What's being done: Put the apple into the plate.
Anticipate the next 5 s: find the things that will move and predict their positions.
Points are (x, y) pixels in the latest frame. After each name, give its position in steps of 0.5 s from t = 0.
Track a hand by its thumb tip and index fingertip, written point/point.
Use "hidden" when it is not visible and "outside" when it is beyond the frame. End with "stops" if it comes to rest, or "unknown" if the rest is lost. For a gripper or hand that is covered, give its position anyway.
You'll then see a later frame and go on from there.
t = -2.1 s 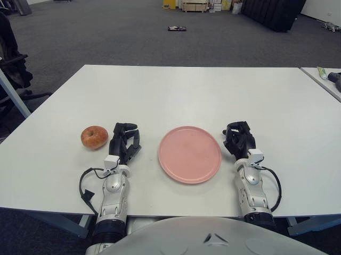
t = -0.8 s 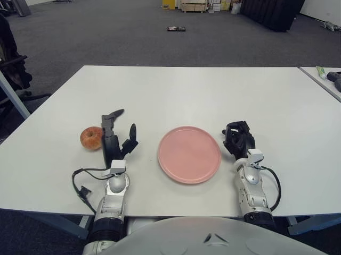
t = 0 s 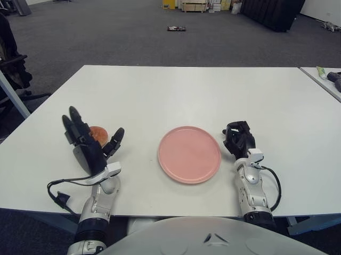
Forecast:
red apple: (94, 137) (94, 137) (94, 137) (95, 137) (95, 136) (96, 135) (101, 132) (107, 129) (107, 126) (107, 124) (108, 123)
left robot hand: (122, 129)/(71, 107) (110, 129)/(54, 115) (107, 131)/(61, 119) (107, 129)/(66, 118) (107, 128)/(71, 117) (110, 126)/(78, 115) (117, 126)/(90, 111) (122, 127)/(100, 111) (121, 128)/(102, 113) stops

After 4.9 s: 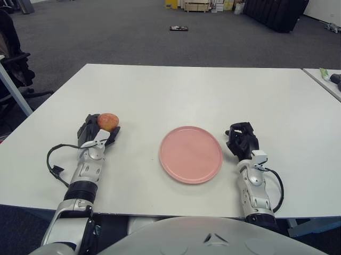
red apple: (108, 123) (107, 123) (103, 123) (102, 123) (103, 123) (107, 124) (118, 124) (144, 127) (171, 130) (184, 135) (190, 141)
left robot hand: (119, 127)/(101, 115) (119, 126)/(101, 115) (116, 127)/(96, 115) (115, 126)/(96, 114) (115, 127)/(97, 114) (119, 128)/(102, 114) (129, 130)/(113, 114) (153, 136)/(143, 115) (177, 143)/(173, 115) (189, 150)/(190, 120) (192, 156)/(197, 127)

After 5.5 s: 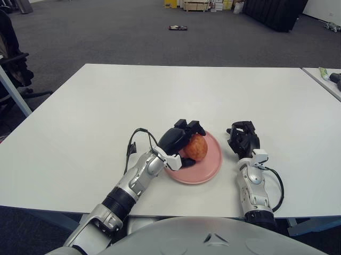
left robot hand: (194, 162)/(205, 134) (194, 164)/(205, 132) (193, 167)/(205, 131) (193, 162)/(198, 119) (184, 148)/(173, 108) (161, 137)/(145, 108) (142, 132)/(129, 114) (133, 133)/(132, 121) (131, 133)/(138, 126) (136, 133)/(146, 128) (145, 134)/(153, 131)

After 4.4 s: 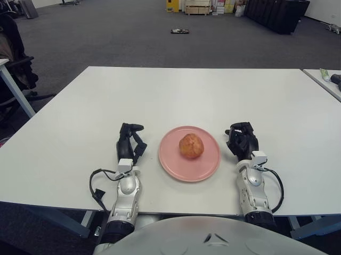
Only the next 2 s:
left robot hand: (134, 133)/(143, 127) (145, 134)/(155, 131) (145, 134)/(147, 131) (146, 134)/(146, 130) (143, 131)/(142, 127)

